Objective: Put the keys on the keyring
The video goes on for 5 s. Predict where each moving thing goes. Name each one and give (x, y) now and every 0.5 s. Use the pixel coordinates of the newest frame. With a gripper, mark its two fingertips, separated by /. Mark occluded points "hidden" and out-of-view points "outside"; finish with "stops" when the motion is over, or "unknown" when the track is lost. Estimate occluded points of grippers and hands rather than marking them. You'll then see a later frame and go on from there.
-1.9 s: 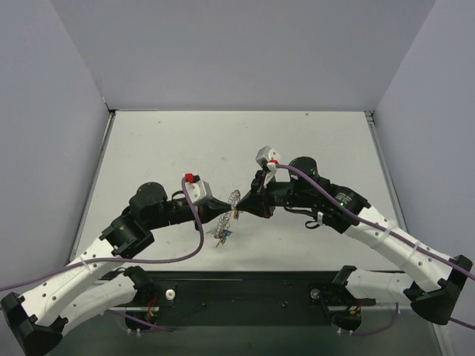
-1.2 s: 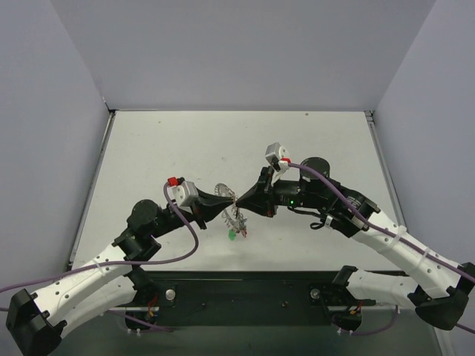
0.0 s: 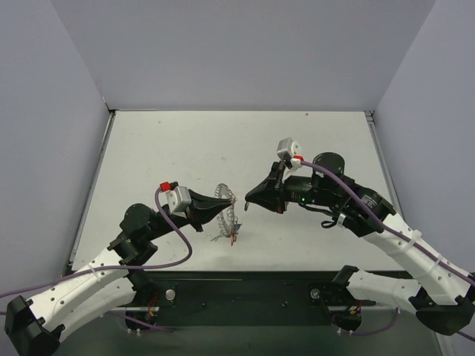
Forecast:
large keyring with wire loops: (226, 211) (227, 213) (229, 215) (231, 216) (232, 215) (229, 216) (227, 217) (227, 219) (229, 221) (228, 223) (226, 224)
small key with black tag: (248, 202) (243, 202) (239, 203) (237, 204) (236, 205) (235, 206) (235, 208) (236, 209) (237, 210) (237, 211) (241, 211)
robot's left gripper: (230, 201)/(230, 201) (231, 204)/(231, 204) (231, 204)/(231, 204) (231, 204)/(231, 204) (230, 203)/(230, 203) (229, 204)/(229, 204) (228, 207)/(228, 207) (228, 208)/(228, 208) (228, 208)/(228, 208) (228, 209)/(228, 209) (223, 209)/(223, 209)
robot's right gripper: (245, 194)/(245, 194) (240, 196)/(240, 196) (234, 195)/(234, 195) (234, 197)/(234, 197) (234, 199)/(234, 199) (234, 199)/(234, 199) (233, 201)/(233, 201) (234, 202)/(234, 202) (235, 203)/(235, 203) (236, 205)/(236, 205) (239, 204)/(239, 204)

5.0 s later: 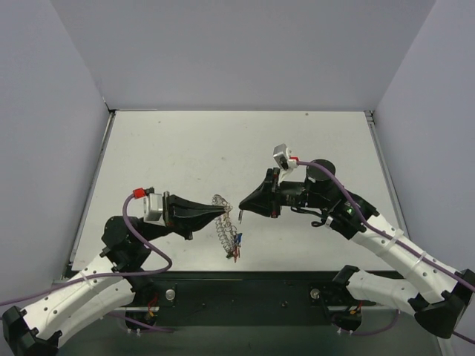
large keyring with wire loops: (226, 224) (231, 218) (230, 220) (231, 225) (232, 223) (235, 225) (238, 229) (241, 231) (242, 231) (244, 231) (242, 227)
small key with black tag: (242, 211) (242, 211) (251, 219) hidden hidden hidden hidden hidden hidden hidden hidden
robot's left gripper: (223, 208)/(223, 208) (226, 208)/(226, 208) (228, 208)/(228, 208) (230, 209)/(230, 209) (232, 212)/(232, 212) (233, 204)/(235, 212) (239, 209)/(241, 221) (240, 213)/(241, 223) (243, 215)/(243, 221) (247, 222)/(247, 222) (242, 224)/(242, 224)
robot's right gripper: (239, 204)/(239, 204) (240, 204)/(240, 204) (244, 207)/(254, 192) (236, 217)/(240, 200) (236, 211)/(236, 210) (238, 211)/(238, 211) (242, 215)/(242, 215) (243, 216)/(243, 216) (242, 218)/(242, 218) (244, 220)/(244, 220) (243, 214)/(251, 192)

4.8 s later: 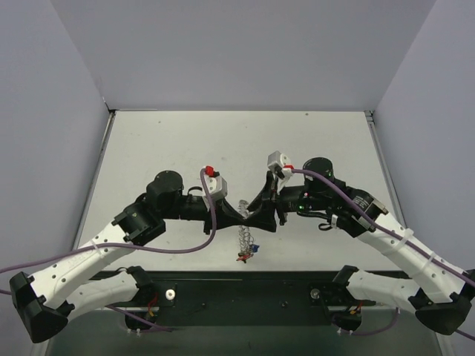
large keyring with wire loops: (245, 229) (235, 223) (229, 218) (228, 219) (230, 221) stops
small key with black tag: hidden (276, 201) (276, 201) (276, 201) (276, 202) (276, 203) (278, 204) (278, 207) (278, 210) stops
robot's left gripper: (245, 221)/(245, 221) (233, 218)/(233, 218) (227, 210)/(227, 210) (228, 213)/(228, 213) stops
robot's right gripper: (243, 219)/(246, 208) (255, 195)/(272, 177) (272, 191)/(290, 191) (274, 197)/(285, 197) (272, 196)/(276, 196) (272, 195)/(274, 195) (269, 196)/(279, 196) (267, 200)/(276, 200) (269, 203)/(273, 203) (269, 209)/(275, 207) (273, 210)/(279, 207)

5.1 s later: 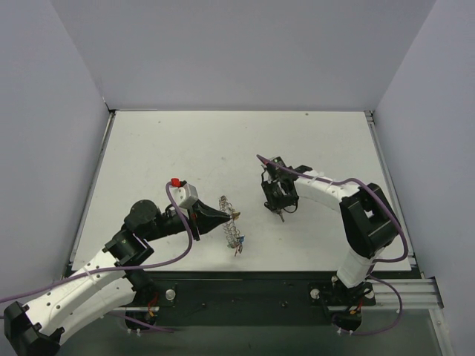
large keyring with wire loops: (231, 222) (230, 223) (230, 223) (228, 223) (228, 220) (227, 217) (223, 216) stops
small key with black tag: (277, 211) (275, 212) (273, 210) (270, 201) (263, 196) (248, 207) (239, 215) (231, 214) (229, 213) stops
robot's left gripper: (229, 216)/(229, 216) (229, 216)/(229, 216) (228, 217)/(228, 217) (227, 218)/(227, 218) (228, 213)/(228, 213) (226, 211)/(226, 211) (223, 211)/(223, 211) stops
robot's right gripper: (273, 209)/(279, 207) (271, 210)/(277, 208) (273, 208)/(273, 208) (270, 195)/(270, 195) (262, 188)/(262, 188) (249, 200)/(249, 200) (236, 208)/(236, 208) (227, 210)/(227, 210) (225, 205)/(225, 205) stops

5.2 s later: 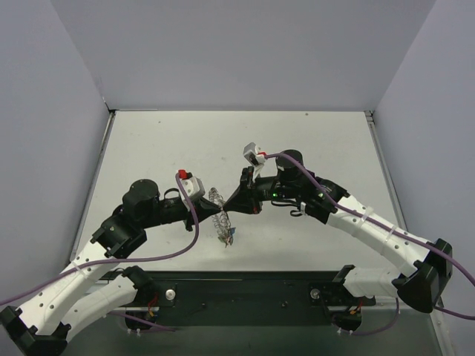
large keyring with wire loops: (220, 216) (221, 216) (221, 216) (227, 221) (223, 221) (218, 232) (222, 232) stops
small key with black tag: (226, 214) (226, 213) (226, 211) (233, 204) (237, 210) (240, 221) (230, 230) stops
robot's left gripper: (221, 208)/(221, 208) (221, 209)/(221, 209) (221, 209)/(221, 209) (223, 212)/(223, 212) (221, 216)/(221, 216) (220, 226)/(220, 226) (221, 226)/(221, 226) (224, 229)/(224, 229) stops
robot's right gripper: (224, 205)/(224, 205) (224, 204)/(224, 204) (225, 203)/(225, 203) (229, 198)/(229, 198) (239, 200)/(239, 200) (238, 217)/(238, 217) (229, 224)/(229, 224) stops

